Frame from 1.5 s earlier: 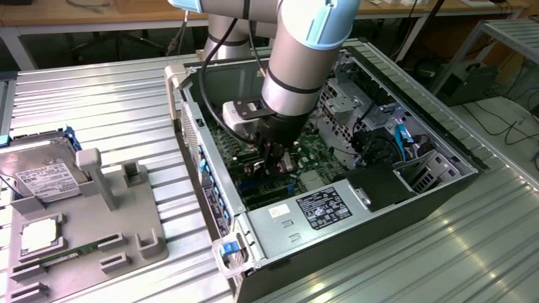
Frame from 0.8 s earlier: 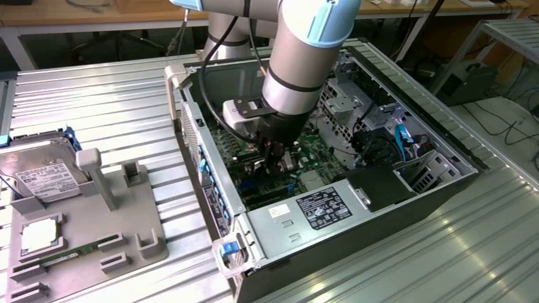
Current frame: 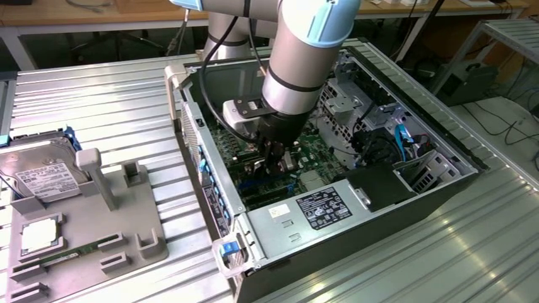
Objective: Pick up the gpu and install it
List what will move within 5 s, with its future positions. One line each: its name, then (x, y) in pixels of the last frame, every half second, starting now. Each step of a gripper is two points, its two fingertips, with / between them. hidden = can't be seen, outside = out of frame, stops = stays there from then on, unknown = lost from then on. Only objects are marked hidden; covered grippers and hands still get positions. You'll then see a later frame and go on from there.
gripper: (260, 167)/(264, 175) (260, 167)/(264, 175) (260, 168)/(264, 176) (260, 169)/(264, 176) (260, 169)/(264, 176) (260, 170)/(263, 177) (260, 170)/(263, 177) (260, 169)/(263, 177) (259, 166)/(265, 177) (260, 161)/(266, 172) (263, 152)/(268, 163)

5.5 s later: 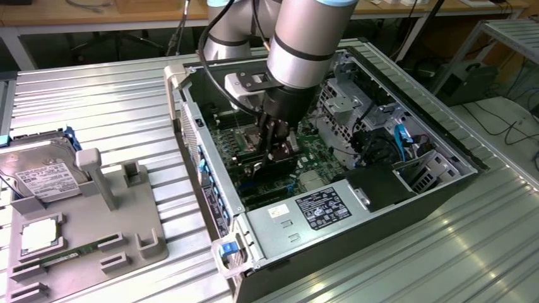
gripper: (263, 150)/(269, 162) (264, 154)/(267, 158) (266, 156)/(266, 156) (266, 156)/(266, 156) (262, 157)/(262, 157) (253, 160)/(253, 160) (250, 161)/(250, 161) (249, 162)/(249, 162) (249, 163)/(249, 163) stops

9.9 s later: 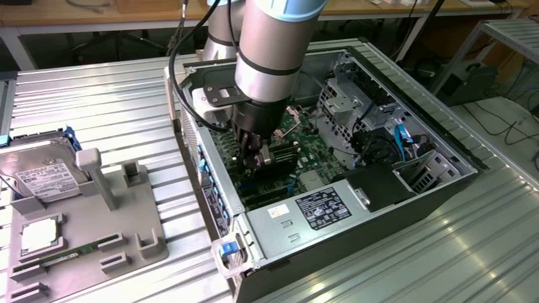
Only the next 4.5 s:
gripper: (244, 167)/(245, 167) (245, 163)/(245, 164) (242, 163)/(243, 163) (239, 163)/(240, 164) (238, 164)/(238, 164) (237, 165)/(237, 165) (236, 165)/(236, 166) (242, 159)/(242, 159) (253, 156)/(253, 156) (254, 156)/(254, 156)

